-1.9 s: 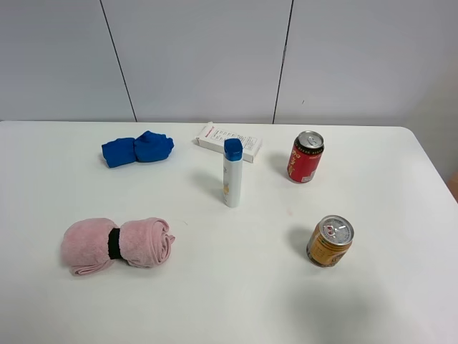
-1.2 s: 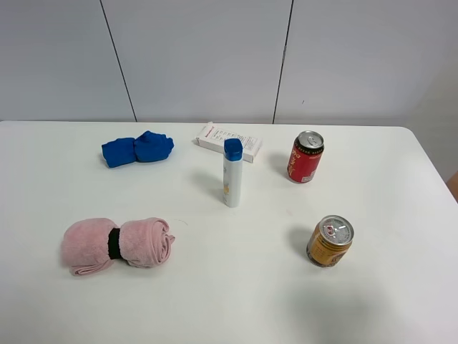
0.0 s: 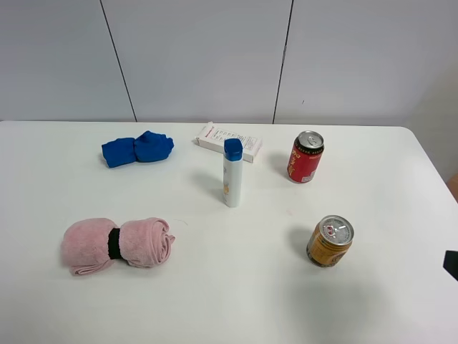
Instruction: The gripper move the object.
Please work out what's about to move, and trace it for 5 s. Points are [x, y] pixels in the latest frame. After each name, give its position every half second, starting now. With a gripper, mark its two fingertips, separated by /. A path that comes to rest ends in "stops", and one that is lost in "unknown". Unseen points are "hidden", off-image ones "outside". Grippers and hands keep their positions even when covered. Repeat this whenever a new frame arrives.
red drink can: [306, 157] [306, 157] [306, 157] [306, 157] [306, 157] [306, 157] [305, 157] [307, 156] [322, 133] [239, 103] [154, 130]
black robot gripper: [444, 266]/[457, 276] [408, 191]/[444, 199] [367, 171]/[407, 173] [326, 151]/[369, 148] [295, 141]/[340, 134] [284, 153]/[327, 146] [287, 161]/[321, 154] [291, 161]/[322, 154] [305, 137]/[339, 128] [221, 112]/[258, 97] [140, 142]/[166, 128]

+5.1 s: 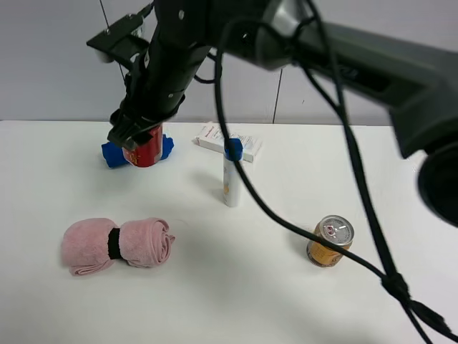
red drink can: [141, 136] [148, 163] [153, 177] stops
black robot gripper: [127, 149]/[152, 135] [130, 178]/[157, 164] [133, 193]/[162, 179] [136, 192]/[165, 178] [127, 175]/[167, 157] [133, 136]/[182, 101] [185, 82]/[240, 56] [280, 99]/[340, 82] outside outside outside

